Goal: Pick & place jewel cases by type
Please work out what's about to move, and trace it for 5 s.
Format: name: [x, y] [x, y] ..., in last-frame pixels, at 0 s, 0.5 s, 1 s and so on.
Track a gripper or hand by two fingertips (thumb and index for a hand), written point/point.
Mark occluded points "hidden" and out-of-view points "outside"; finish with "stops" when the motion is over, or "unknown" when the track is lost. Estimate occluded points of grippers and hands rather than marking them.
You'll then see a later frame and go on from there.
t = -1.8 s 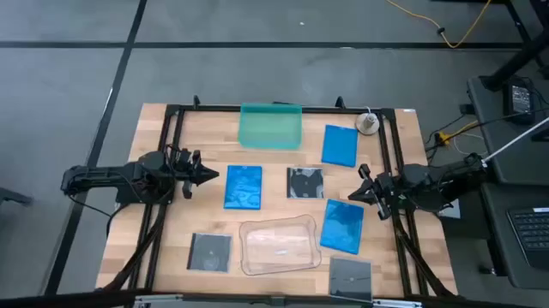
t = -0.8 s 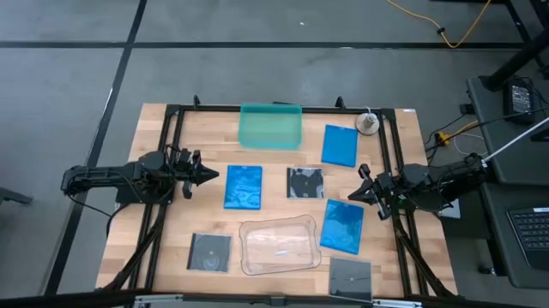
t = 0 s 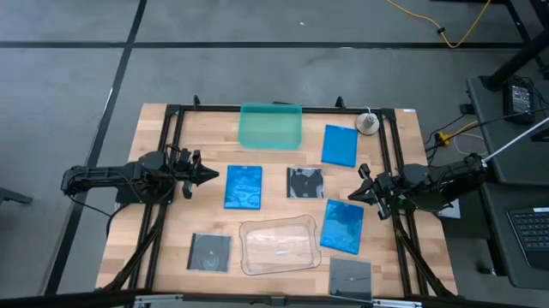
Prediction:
robot's left gripper: [220, 175]/[220, 175] [220, 175]/[220, 175] [220, 172]/[220, 172] [218, 154]/[218, 154] [217, 153]/[217, 153] [196, 138]/[196, 139] [213, 157]/[213, 157] [216, 174]/[217, 175] [217, 180]/[220, 182] [217, 182]/[222, 185] [222, 183]/[227, 185]
robot's right gripper: [348, 198]/[348, 196] [345, 181]/[345, 180] [346, 181]/[346, 180] [346, 176]/[346, 175] [339, 158]/[339, 157] [295, 148]/[295, 147] [280, 166]/[280, 165] [276, 177]/[276, 177] [274, 180]/[274, 180] [274, 186]/[274, 186] [271, 186]/[271, 186]

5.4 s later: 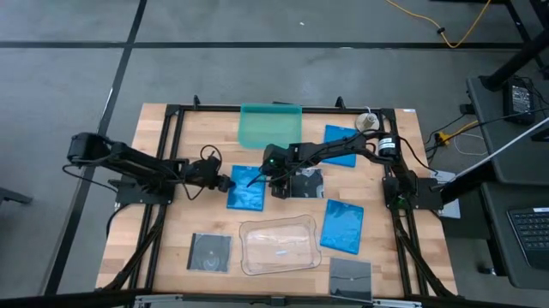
blue plastic disc case: [246, 188] [251, 189] [252, 188] [249, 187] [240, 189] [232, 193] [232, 192] [232, 192] [236, 188] [243, 179] [246, 175]
robot's left gripper: [231, 183]/[236, 185] [236, 184]/[241, 186] [238, 182]/[243, 184] [245, 178]/[249, 181] [249, 181]/[254, 184] [239, 196]/[243, 199] [226, 212]/[230, 212] [213, 204]/[213, 204] [213, 194]/[213, 194] [227, 179]/[227, 179] [232, 173]/[232, 173]

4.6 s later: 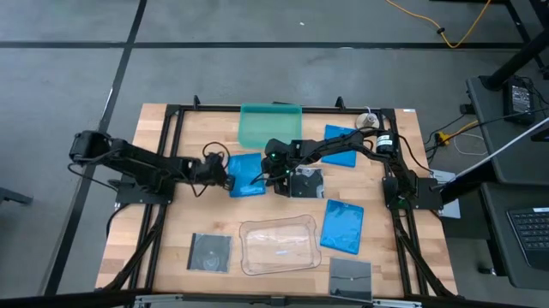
blue plastic disc case: [245, 175] [246, 175] [247, 175] [247, 175] [250, 175] [253, 169] [250, 173] [253, 169] [254, 166] [252, 159] [250, 147]
robot's left gripper: [229, 176]/[229, 176] [229, 171]/[229, 172] [223, 169]/[228, 170] [231, 166]/[238, 167] [237, 165]/[244, 166] [246, 163]/[251, 163] [241, 171]/[247, 172] [247, 172]/[248, 172] [249, 166]/[249, 166] [245, 162]/[245, 162] [242, 147]/[242, 148]
robot's right gripper: [267, 184]/[267, 184] [269, 184]/[269, 184] [270, 178]/[270, 177] [270, 174]/[270, 174] [270, 174]/[270, 174] [270, 171]/[270, 171] [269, 170]/[269, 170] [271, 169]/[271, 169] [280, 155]/[280, 154] [283, 151]/[284, 151] [296, 142]/[297, 142]

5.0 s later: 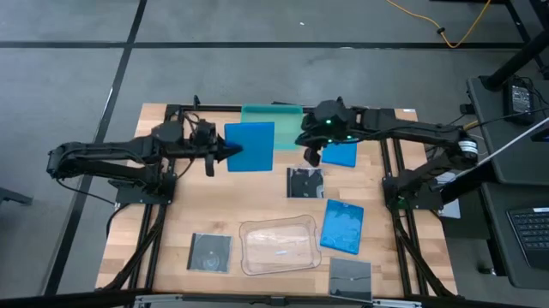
blue plastic disc case: [250, 147] [239, 130] [241, 122] [241, 113] [240, 109] [241, 116] [246, 125] [248, 133] [248, 133] [250, 126] [248, 113]
robot's left gripper: [242, 147]/[242, 148] [232, 132]/[232, 133] [233, 125]/[233, 126] [234, 115]/[234, 116] [228, 111]/[229, 112] [230, 117]/[230, 118] [235, 127]/[235, 128] [238, 139]/[238, 139] [238, 135]/[238, 136] [238, 128]/[238, 129] [241, 120]/[241, 121]
robot's right gripper: [296, 142]/[297, 142] [313, 127]/[314, 127] stops

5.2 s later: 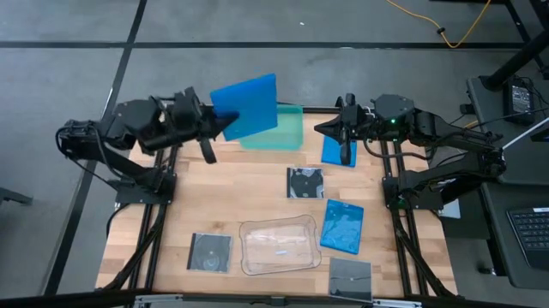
blue plastic disc case: [245, 107] [227, 96] [235, 107] [251, 120] [266, 122] [271, 121] [273, 120] [287, 98] [294, 90] [284, 108] [282, 118]
robot's left gripper: [237, 113]/[238, 114] [219, 101]/[219, 101] [220, 106]/[220, 106] [242, 125]/[242, 125] [257, 123]/[258, 124] [261, 123]/[261, 124] [260, 122]/[261, 125] [245, 124]/[246, 128] [248, 122]/[249, 126] [247, 128]/[248, 131] [247, 129]/[247, 133]
robot's right gripper: [315, 128]/[315, 127] [315, 130]/[315, 128] [315, 128]/[315, 127] [306, 118]/[305, 110] [285, 124]/[281, 111] [284, 121]/[281, 113] [285, 115]/[284, 113] [302, 98]/[302, 96] [300, 70]/[300, 68] [286, 102]/[286, 101] [282, 120]/[282, 119]

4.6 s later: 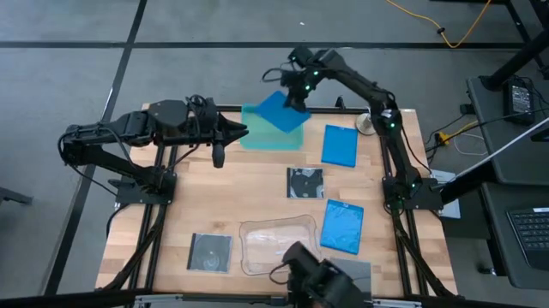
blue plastic disc case: [282, 112] [282, 120] [281, 127] [280, 129] stops
human hand: outside outside [307, 301]/[312, 287] [301, 301]/[305, 287] [295, 301]/[299, 287] [288, 300]/[292, 285] [281, 296]/[285, 276] [290, 304]/[298, 288] outside outside outside
robot's left gripper: [247, 129]/[248, 132] [247, 129]/[247, 133] [247, 129]/[247, 132] [247, 129]/[247, 132] [246, 127]/[247, 131] [246, 127]/[247, 131] [246, 128]/[247, 131] [244, 131]/[245, 135] [232, 135]/[233, 139] [226, 132]/[227, 135] [237, 139]/[239, 142]
robot's right gripper: [284, 107]/[284, 106] [281, 122]/[281, 121] [282, 125]/[282, 123] [279, 131]/[278, 129] [276, 130]/[275, 127] [274, 131]/[272, 124] [271, 121]/[269, 112] [276, 123]/[278, 115] [289, 151]/[292, 143] [315, 165]/[319, 160] [334, 178]/[334, 177]

